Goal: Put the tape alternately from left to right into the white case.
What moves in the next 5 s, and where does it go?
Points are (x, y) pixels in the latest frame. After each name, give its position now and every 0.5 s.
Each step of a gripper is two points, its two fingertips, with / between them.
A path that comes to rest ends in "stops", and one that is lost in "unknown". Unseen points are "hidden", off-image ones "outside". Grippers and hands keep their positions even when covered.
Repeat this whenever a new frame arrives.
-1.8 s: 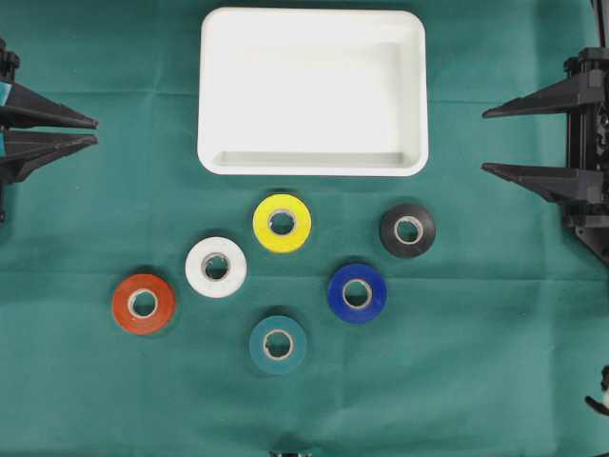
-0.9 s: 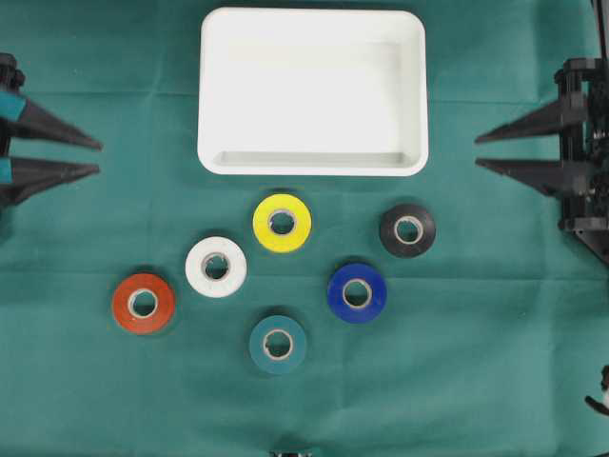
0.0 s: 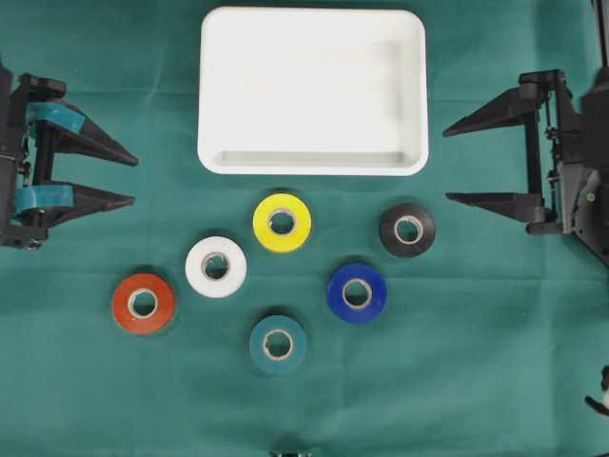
black tape roll: (407, 230) (407, 230) (407, 230) (407, 230) (407, 230) (407, 230) (407, 230) (407, 231) (404, 232) (405, 231) (403, 185)
robot's right gripper: (449, 191)/(446, 120) (450, 195)/(448, 126) (456, 226)/(446, 157) (454, 233)/(444, 165) (432, 254)/(422, 193) (419, 264)/(409, 206) (414, 267)/(404, 211) (409, 246)/(407, 232) (407, 244)/(406, 238) (410, 246)/(409, 240) (401, 212)/(401, 205)

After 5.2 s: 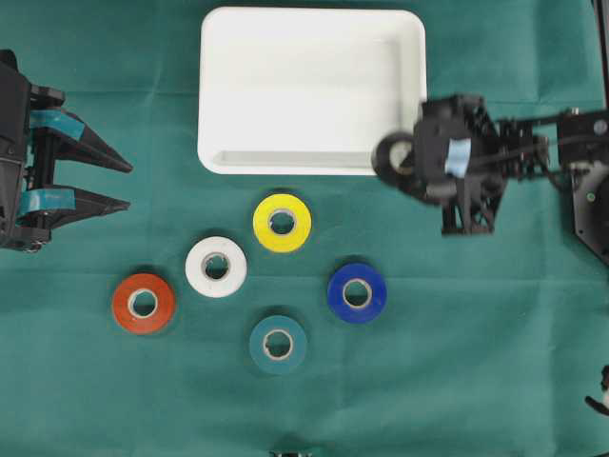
black tape roll: (402, 158) (374, 121) (347, 84) (323, 54) (315, 56) (317, 58) (316, 62) stops
robot's right gripper: (398, 177)/(398, 170) (408, 88)/(410, 82) (366, 72)/(368, 66) (305, 56)/(307, 50) (303, 59)/(305, 53) (304, 59)/(306, 53) (297, 84)/(310, 42) (339, 80)/(353, 38) (411, 98)/(424, 55) (406, 142)/(413, 95) (417, 197)/(414, 149)

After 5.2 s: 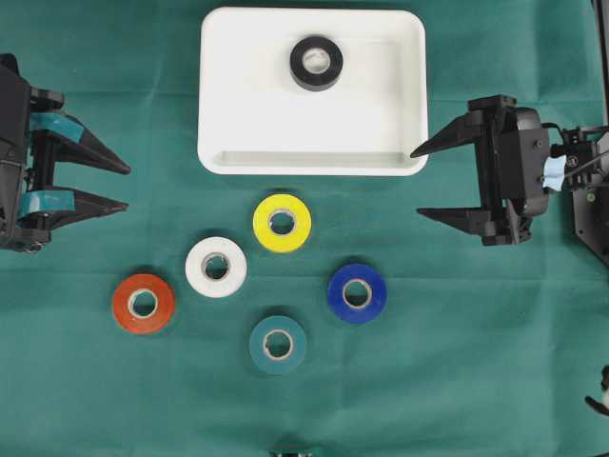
robot's left gripper: (120, 161)/(118, 203) (119, 204)/(109, 247) (152, 209)/(143, 252) (185, 202)/(179, 244) (193, 205)/(189, 246) (209, 211)/(209, 249) (211, 210)/(211, 247) (214, 213)/(214, 251) (216, 222)/(215, 259) (219, 225)/(218, 261) (217, 234)/(217, 250)

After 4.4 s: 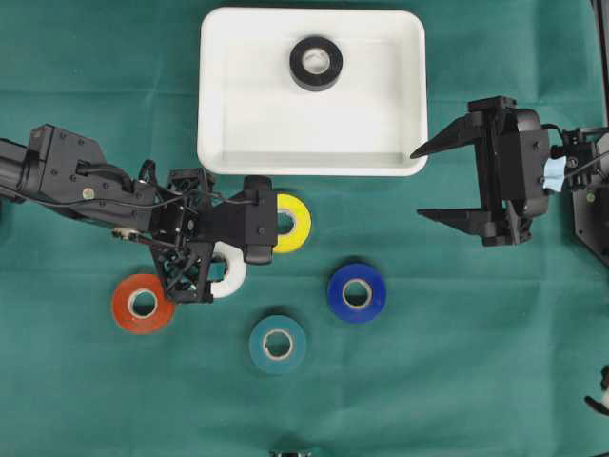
white tape roll: (216, 268) (212, 267) (209, 267) (209, 259) (228, 212) (242, 150) (261, 124) (257, 123) (247, 129) (253, 128) (253, 128)
robot's left gripper: (217, 225)/(216, 261) (218, 228)/(217, 258) (209, 234)/(209, 249) (210, 229)/(209, 246) (229, 175)/(231, 191) (237, 105)/(241, 121) (254, 83)/(258, 99) (266, 83)/(268, 99) (247, 91)/(249, 111) (248, 73)/(254, 118) (240, 61)/(245, 110)

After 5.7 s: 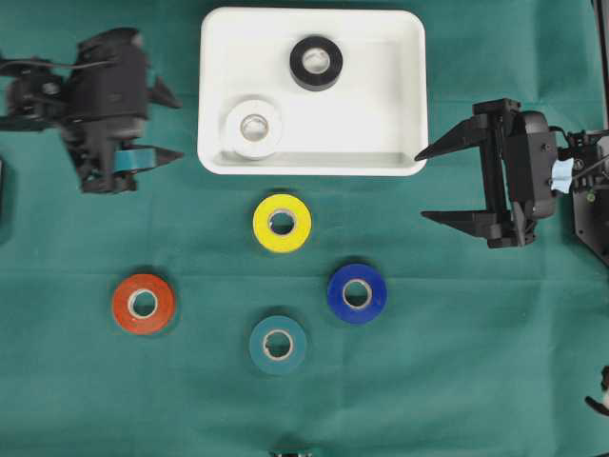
robot's left gripper: (174, 98)/(175, 151) (149, 122)/(149, 175) (144, 124)/(145, 177) (144, 125)/(144, 177) (144, 125)/(144, 178) (144, 126)/(144, 178) (141, 136)/(140, 188) stops
robot's right gripper: (421, 200)/(417, 153) (422, 201)/(418, 153) (422, 201)/(418, 154) (432, 248)/(421, 201) (397, 267)/(385, 220) (316, 317)/(302, 270) (275, 340)/(262, 294) (280, 334)/(270, 289) (274, 336)/(264, 292) (266, 335)/(257, 296) (259, 318)/(257, 311)

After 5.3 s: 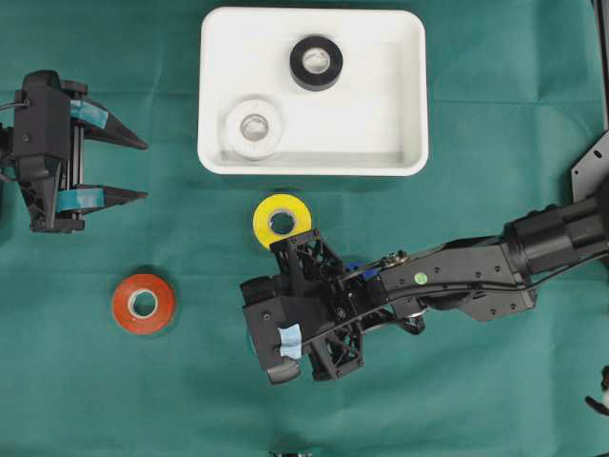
teal tape roll: (277, 338) (279, 266) (281, 193) (305, 144) (366, 131) stops
robot's left gripper: (139, 139)/(138, 191) (139, 139)/(138, 190) (140, 139)/(138, 190) (139, 139)/(138, 190) (140, 139)/(138, 191) (139, 139)/(139, 190) (139, 139)/(139, 190) (139, 140)/(139, 190) (139, 139)/(139, 190) (139, 140)/(139, 190) (139, 173)/(132, 225)
robot's right gripper: (264, 311)/(263, 304) (259, 256)/(259, 250) (260, 140)/(261, 134) (297, 112)/(298, 106) (359, 103)/(361, 97) (363, 100)/(366, 95) (359, 112)/(377, 70) (378, 111)/(395, 67) (432, 126)/(446, 82) (468, 144)/(477, 96) (468, 145)/(477, 97)

